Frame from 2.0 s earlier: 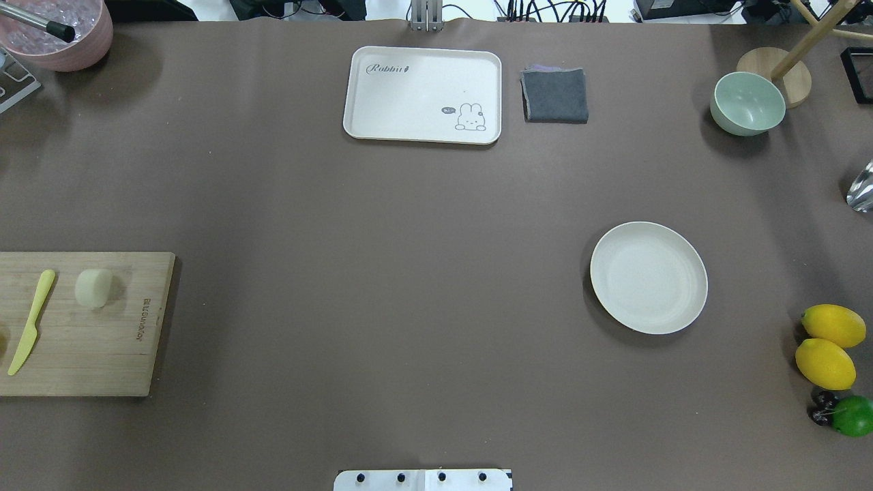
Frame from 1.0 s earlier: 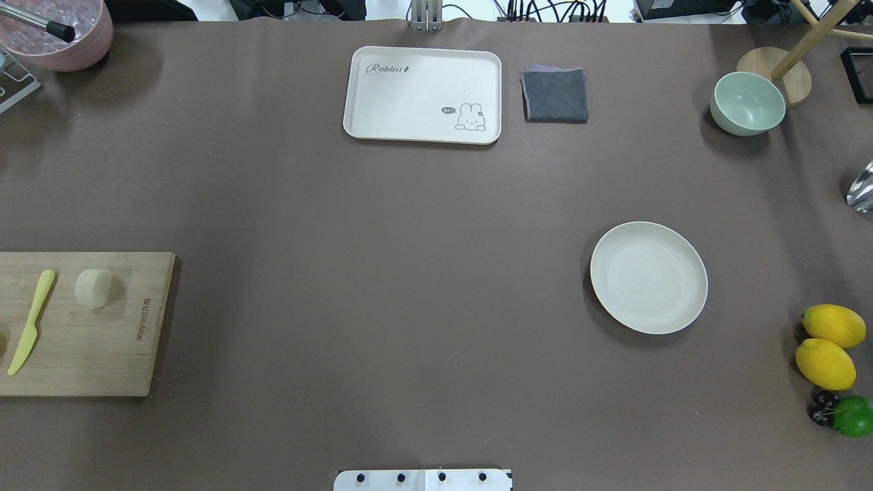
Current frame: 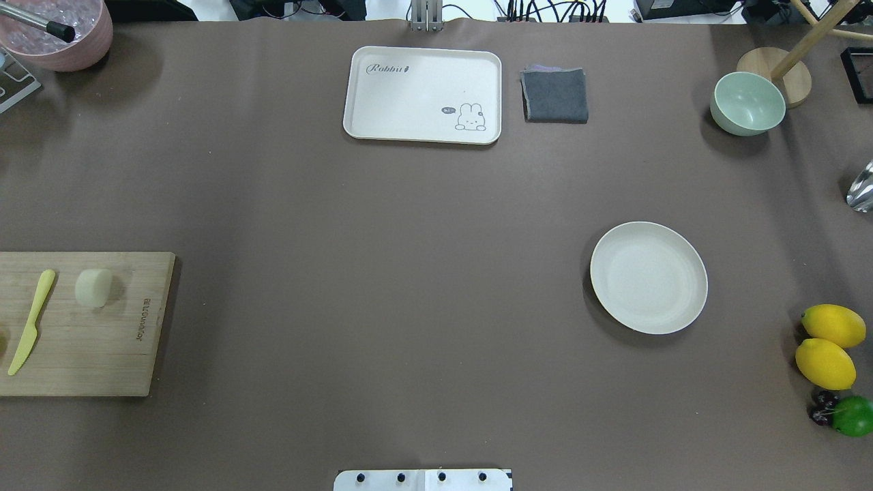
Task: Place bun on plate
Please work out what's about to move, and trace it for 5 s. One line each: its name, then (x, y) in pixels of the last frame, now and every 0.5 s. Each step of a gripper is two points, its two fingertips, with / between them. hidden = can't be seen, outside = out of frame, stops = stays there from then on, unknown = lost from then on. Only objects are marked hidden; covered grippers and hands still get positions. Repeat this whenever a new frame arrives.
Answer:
round white plate: (649, 277) (649, 277) (649, 277) (649, 277) (649, 277) (649, 277) (649, 277) (649, 277) (643, 268) (620, 252) (542, 246)
robot's left gripper: outside outside outside outside outside outside/(43, 219) (17, 227)/(69, 228) (32, 232)/(84, 233) stops
robot's right gripper: outside outside outside outside outside outside (765, 191)/(810, 189) (687, 231)/(723, 229) (677, 250)/(698, 249) (675, 251)/(677, 251) (594, 224)/(596, 224)

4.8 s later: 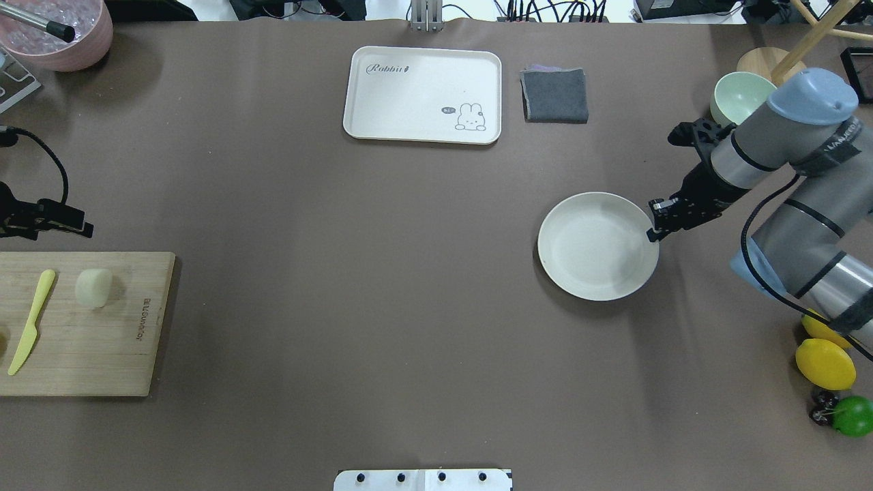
round white plate: (599, 245) (482, 247) (416, 259) (401, 273) stops
pale steamed bun: (94, 288) (94, 288) (94, 288) (94, 288) (94, 288) (94, 288) (100, 281) (161, 249) (289, 259) (382, 275) (390, 277)
robot's left gripper: (36, 233)/(88, 231) (37, 232)/(89, 231) (43, 229)/(95, 228) (61, 250)/(112, 249) (64, 275)/(115, 276) (76, 283)/(112, 284) (91, 279)/(110, 280) (148, 246)/(167, 246) (298, 244)/(318, 241) (379, 274)/(399, 272) (388, 275)/(407, 273)
robot's right gripper: (643, 236)/(645, 236) (532, 230)/(534, 231) (464, 264)/(466, 265) (446, 264)/(463, 266) (435, 236)/(482, 246) (433, 232)/(481, 243) (443, 209)/(492, 222) (517, 150)/(564, 168) (630, 130)/(672, 143) (671, 140)/(711, 150) (677, 144)/(717, 153)

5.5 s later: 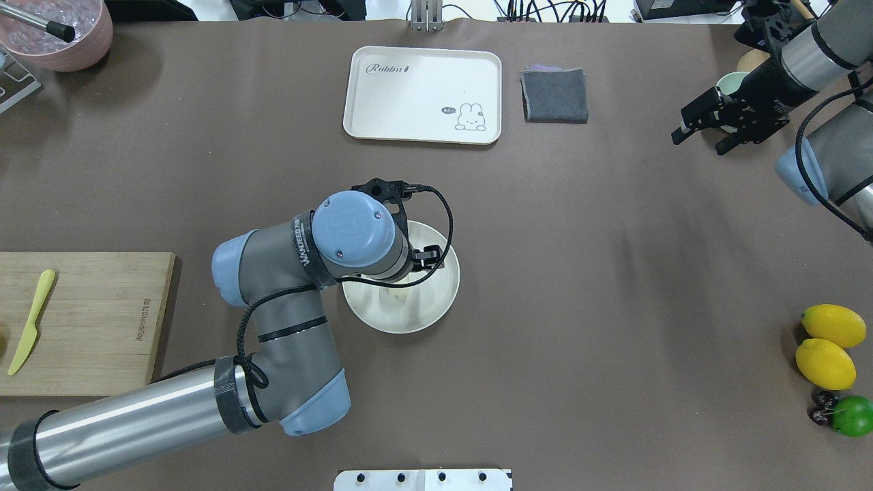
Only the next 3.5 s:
robot's left gripper: (382, 269)/(421, 265) (295, 224)/(352, 218) (114, 140)/(170, 150) outside outside outside stops
robot's right gripper: (674, 142)/(715, 152) (676, 141)/(716, 150) (733, 133)/(773, 138) (868, 139)/outside outside outside outside outside

